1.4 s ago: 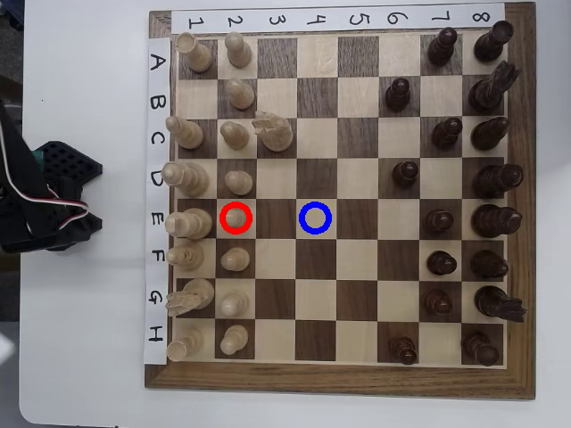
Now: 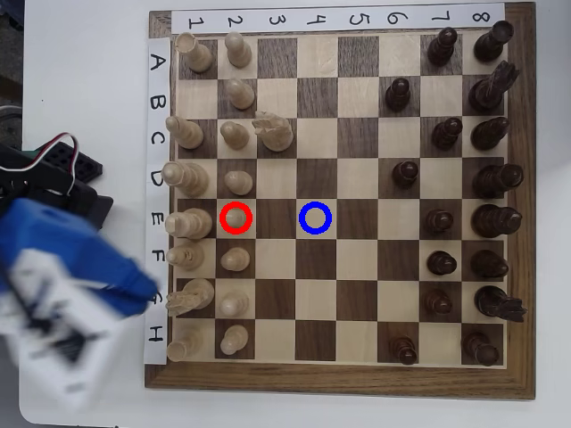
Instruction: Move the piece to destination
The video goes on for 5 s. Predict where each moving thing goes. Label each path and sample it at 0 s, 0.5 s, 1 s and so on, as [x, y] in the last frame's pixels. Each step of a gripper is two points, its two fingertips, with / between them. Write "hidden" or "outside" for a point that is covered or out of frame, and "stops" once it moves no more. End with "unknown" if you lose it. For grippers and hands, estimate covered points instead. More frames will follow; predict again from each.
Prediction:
gripper: [163, 303]/[163, 303] [200, 233]/[200, 233] [206, 190]/[204, 195] [218, 191]/[214, 207] [225, 202]/[217, 227] [227, 207]/[219, 231] [232, 208]/[225, 231] [236, 208]/[229, 231] [240, 209]/[233, 231] stops

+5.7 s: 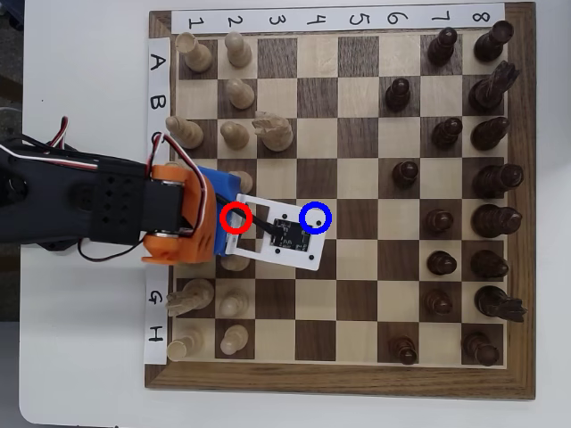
gripper: [243, 210]/[239, 224] [243, 210]/[240, 217] [233, 210]/[231, 218] [232, 217]/[230, 224] [232, 218]/[229, 225] [232, 218]/[229, 226] [256, 223]/[252, 232] [304, 231]/[301, 240] [339, 228]/[337, 237] [345, 226]/[342, 235] [321, 223]/[319, 231]

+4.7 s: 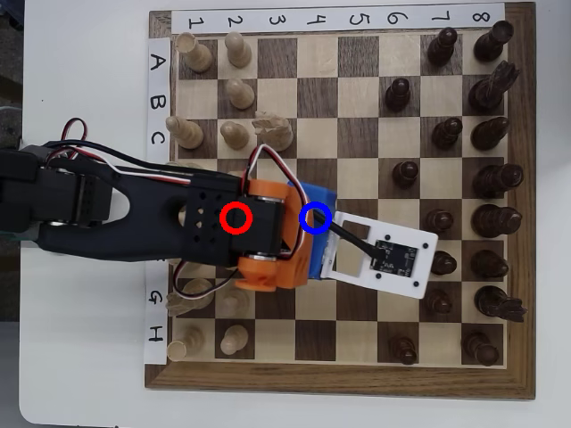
gripper: [336, 225]/[333, 233] [319, 223]/[316, 231] [323, 214]/[320, 222] [318, 209]/[316, 216] [322, 209]/[320, 217] [326, 209]/[320, 233] [325, 202]/[315, 243] [324, 181]/[315, 228] [302, 156]/[299, 204] [252, 133]/[262, 180] [194, 283]/[191, 293]

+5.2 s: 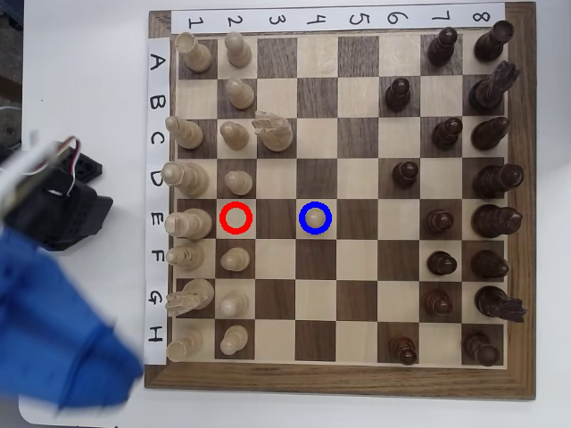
gripper: [145, 378]/[143, 381] outside outside [17, 425]/[17, 426] [37, 389]/[37, 389] [51, 370]/[51, 370] [60, 346]/[60, 346] [60, 343]/[60, 343] [59, 343]/[59, 343] stops

